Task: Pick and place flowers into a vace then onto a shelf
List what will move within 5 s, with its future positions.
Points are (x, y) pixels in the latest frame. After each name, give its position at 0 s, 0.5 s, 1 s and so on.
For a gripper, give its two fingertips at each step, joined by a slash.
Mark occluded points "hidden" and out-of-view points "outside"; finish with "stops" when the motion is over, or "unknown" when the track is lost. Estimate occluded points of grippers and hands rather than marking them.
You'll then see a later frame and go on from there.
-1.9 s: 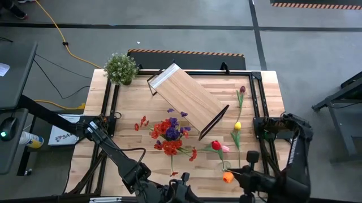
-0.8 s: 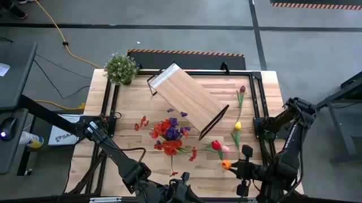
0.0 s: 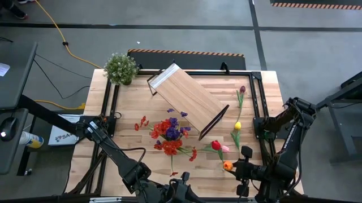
orange tulip: (227, 167) (220, 167) stops
robot's left gripper: outside outside outside outside outside (202, 202)/outside (195, 201)/outside (189, 197)/outside (186, 189)/(186, 200) (187, 187)/(187, 198) (186, 185)/(186, 196)
robot's right gripper: (225, 169)/(225, 166) (228, 174)/(228, 166) (235, 178)/(235, 171) (250, 182)/(251, 176) (254, 182)/(256, 177) (252, 172)/(255, 167) (251, 159)/(255, 155) (246, 146)/(250, 142) (242, 129)/(246, 126) (247, 131)/(252, 129) (240, 143)/(244, 142)

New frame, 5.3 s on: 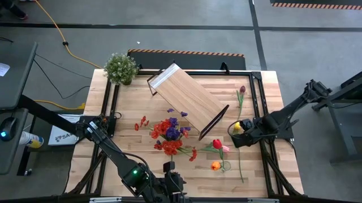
yellow tulip: (238, 144) (238, 144) (238, 144) (238, 144) (238, 144) (238, 144) (240, 144) (245, 148) (248, 151) (251, 148) (254, 139)
robot's right gripper: (238, 144)/(242, 142) (236, 145)/(240, 143) (235, 145)/(239, 144) (233, 148)/(238, 147) (234, 147)/(238, 146) (236, 146)/(236, 146) (237, 147)/(237, 146) (245, 152)/(245, 151) (246, 156)/(246, 156) (252, 151)/(252, 151) (253, 138)/(253, 138)

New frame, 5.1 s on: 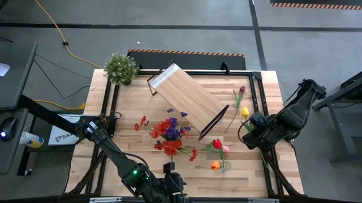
yellow tulip: (255, 137) (246, 119) (246, 101) (256, 80) (262, 71) (262, 77) (256, 94) (260, 114) (272, 134) (284, 155) (277, 153)
robot's left gripper: (186, 184)/(187, 196) (186, 185)/(187, 196) (186, 185)/(187, 196) (187, 180)/(188, 192) (186, 175)/(189, 186) (185, 179)/(188, 190) (184, 181)/(187, 191) (184, 182)/(187, 193) stops
robot's right gripper: (252, 136)/(252, 136) (243, 123)/(243, 123) (241, 108)/(242, 107) (249, 88)/(249, 88) (256, 78)/(256, 78) (254, 88)/(254, 88) (246, 106)/(246, 106) (256, 118)/(256, 117) (268, 136)/(268, 136) (270, 161)/(270, 161) (259, 162)/(259, 162)

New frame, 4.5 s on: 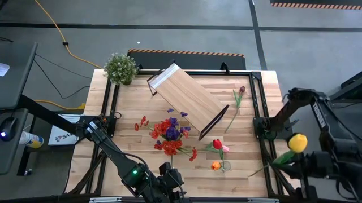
yellow tulip: (284, 155) (277, 153) (271, 152) (263, 157) (256, 163) (252, 159) (249, 148) (249, 145) (251, 144) (249, 148) (245, 157)
robot's right gripper: (270, 161)/(270, 161) (259, 162)/(259, 162) (256, 156)/(256, 156) (249, 153)/(249, 153) (245, 162)/(245, 162) (238, 162)/(238, 162) (240, 151)/(240, 151) (240, 148)/(240, 148) (242, 148)/(242, 148) (240, 154)/(240, 154) (236, 160)/(236, 160)

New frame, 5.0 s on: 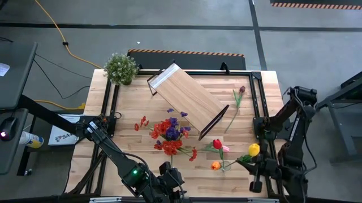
yellow tulip: (245, 157) (243, 159) (241, 161) (236, 163) (229, 164) (224, 163) (220, 162) stops
robot's left gripper: (184, 183)/(187, 193) (184, 183)/(186, 194) (184, 183)/(186, 194) (184, 183)/(186, 194) (184, 183)/(186, 194) (183, 183)/(186, 194) (182, 187)/(184, 198) (174, 197)/outside outside outside outside
robot's right gripper: (236, 160)/(236, 160) (235, 164)/(235, 164) (233, 168)/(233, 167) (230, 170)/(230, 169) (226, 172)/(227, 167) (228, 179)/(227, 171) (234, 184)/(232, 177) (238, 190)/(234, 182) (262, 197)/(254, 188) (287, 184)/(279, 174) (267, 150)/(263, 141)

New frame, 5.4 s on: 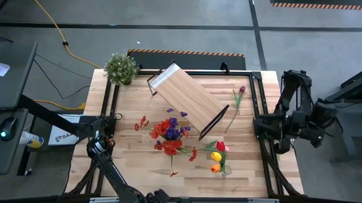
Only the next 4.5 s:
robot's right gripper: (256, 124)/(256, 117) (254, 119)/(255, 112) (251, 131)/(250, 125) (251, 134)/(250, 128) (257, 123)/(256, 117) (258, 119)/(258, 112) (251, 118)/(253, 110) (242, 92)/(248, 86) (258, 70)/(264, 65) (252, 80)/(254, 78)

